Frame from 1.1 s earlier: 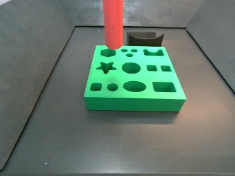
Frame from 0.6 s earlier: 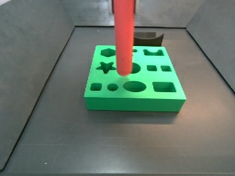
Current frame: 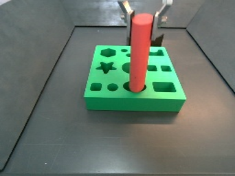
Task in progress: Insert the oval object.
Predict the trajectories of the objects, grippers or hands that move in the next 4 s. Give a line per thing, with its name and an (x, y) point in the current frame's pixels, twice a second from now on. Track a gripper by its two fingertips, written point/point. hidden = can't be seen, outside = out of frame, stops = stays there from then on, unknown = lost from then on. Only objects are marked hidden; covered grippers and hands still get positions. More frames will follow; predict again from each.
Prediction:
red oval peg: (140, 53) (138, 54) (137, 54) (139, 55) (143, 55) (139, 53) (137, 55) (138, 62) (138, 69)
gripper: (151, 37)/(131, 35) (149, 40)/(132, 35) (146, 41)/(135, 34) (143, 42)/(138, 33) (146, 44)/(145, 35) (144, 43)/(145, 34) (138, 42)/(139, 33) (144, 49)/(144, 40) (141, 59)/(141, 49)

